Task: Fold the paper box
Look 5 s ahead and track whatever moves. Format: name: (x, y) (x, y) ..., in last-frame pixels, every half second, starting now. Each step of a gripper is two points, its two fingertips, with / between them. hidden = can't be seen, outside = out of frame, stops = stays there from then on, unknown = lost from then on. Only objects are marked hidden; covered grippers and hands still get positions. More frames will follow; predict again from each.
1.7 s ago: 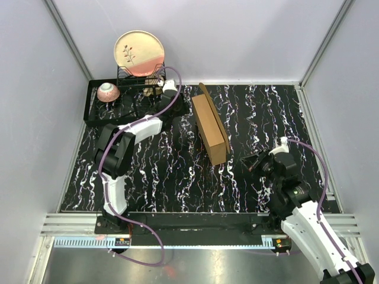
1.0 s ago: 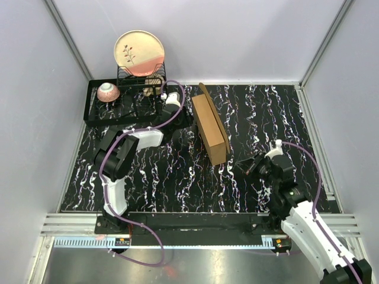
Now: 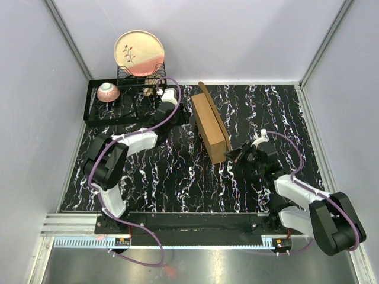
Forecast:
robot's left gripper: (181, 114)/(189, 113) (178, 113)/(186, 112) (179, 105)/(188, 101) (172, 98)/(183, 93) (186, 93)/(195, 89) (188, 98)/(197, 95) (192, 95)/(195, 95) (186, 101)/(191, 100) (178, 98)/(188, 97) (167, 104)/(177, 103) (170, 123)/(181, 124)
robot's right gripper: (225, 154)/(225, 154) (226, 150)/(226, 150) (226, 150)/(226, 150) (226, 150)/(226, 150) (227, 149)/(227, 149) (227, 148)/(227, 148) (228, 148)/(228, 148) (232, 147)/(232, 147) (253, 123)/(255, 126) (252, 106)/(252, 106) (230, 89)/(231, 100)

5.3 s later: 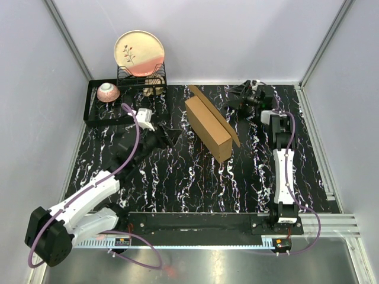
brown cardboard box: (211, 124) (211, 124) (211, 124) (211, 124) (211, 124) (211, 124) (211, 124) (211, 124) (210, 125) (209, 126) (203, 132)
robot's left gripper: (169, 129)/(180, 130) (169, 133)/(180, 133) (169, 133)/(180, 134) (169, 134)/(180, 135) (166, 135)/(177, 136) (164, 138)/(175, 139) (165, 141)/(176, 141) stops
robot's right gripper: (226, 91)/(225, 102) (231, 91)/(226, 102) (236, 78)/(239, 90) (259, 57)/(270, 68) (245, 61)/(264, 68) (264, 54)/(264, 54) (231, 86)/(231, 86) (217, 95)/(217, 95) (201, 114)/(201, 114) (204, 123)/(204, 123) (196, 131)/(196, 131)

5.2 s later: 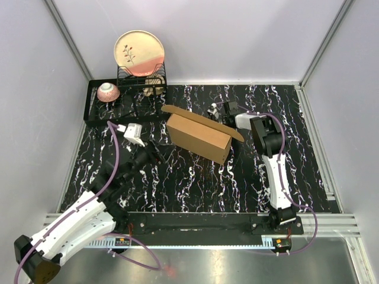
brown cardboard box: (201, 135) (198, 141) (197, 145) stops
robot's left gripper: (163, 143)/(174, 145) (154, 136)/(166, 137) (146, 134)/(160, 135) (139, 132)/(155, 133) (133, 130)/(150, 130) (131, 127)/(149, 127) (137, 112)/(156, 117) (147, 124)/(160, 132) (151, 131)/(162, 139) (156, 130)/(160, 132) (157, 130)/(158, 131)
robot's right gripper: (197, 138)/(197, 138) (198, 144)/(198, 144) (197, 149)/(197, 149) (204, 143)/(204, 143) (242, 79)/(251, 84) (246, 103)/(265, 107) (263, 115)/(285, 120) (246, 122)/(265, 123) (240, 127)/(257, 126) stops

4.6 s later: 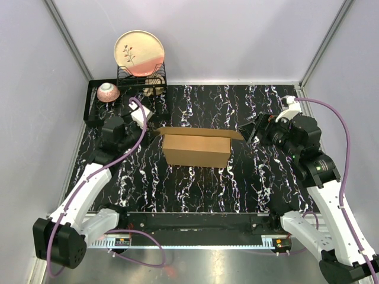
robot's right gripper: (239, 127)/(256, 128) (242, 126)/(261, 129) (239, 128)/(256, 128) (234, 129)/(250, 124) (230, 120)/(243, 114) (229, 124)/(239, 118) (232, 122)/(236, 120) (233, 120)/(235, 119) (233, 122)/(237, 121) (233, 125)/(237, 124) (233, 125)/(234, 124)

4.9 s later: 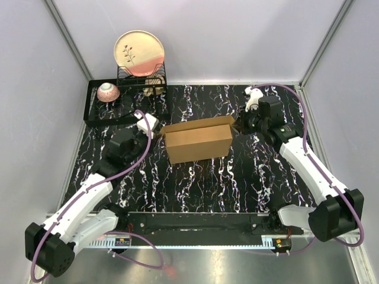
robot's left gripper: (161, 134)/(161, 134) (161, 134)/(161, 134) (161, 134)/(161, 134) (162, 133)/(162, 133) (162, 132)/(162, 132) (163, 130)/(163, 130) (164, 127)/(164, 127) (165, 127)/(165, 127) (166, 127)/(166, 127) stops

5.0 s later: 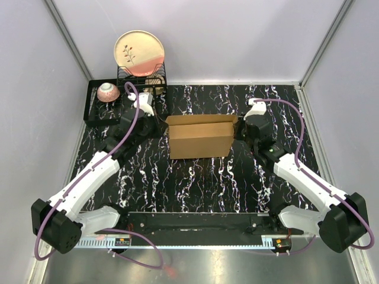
robot's left gripper: (168, 125)/(168, 125) (167, 123)/(167, 123) (166, 124)/(166, 124) (166, 125)/(166, 125) (166, 126)/(166, 126) (166, 127)/(166, 127) (165, 131)/(165, 131) stops
robot's right gripper: (235, 125)/(235, 125) (234, 126)/(234, 126) (233, 126)/(233, 126) (232, 127)/(232, 127) (232, 127)/(232, 127) (232, 128)/(232, 128) (231, 129)/(234, 129) (232, 134)/(243, 134) (231, 130)/(241, 130) (230, 125)/(235, 125) (232, 124)/(232, 124)

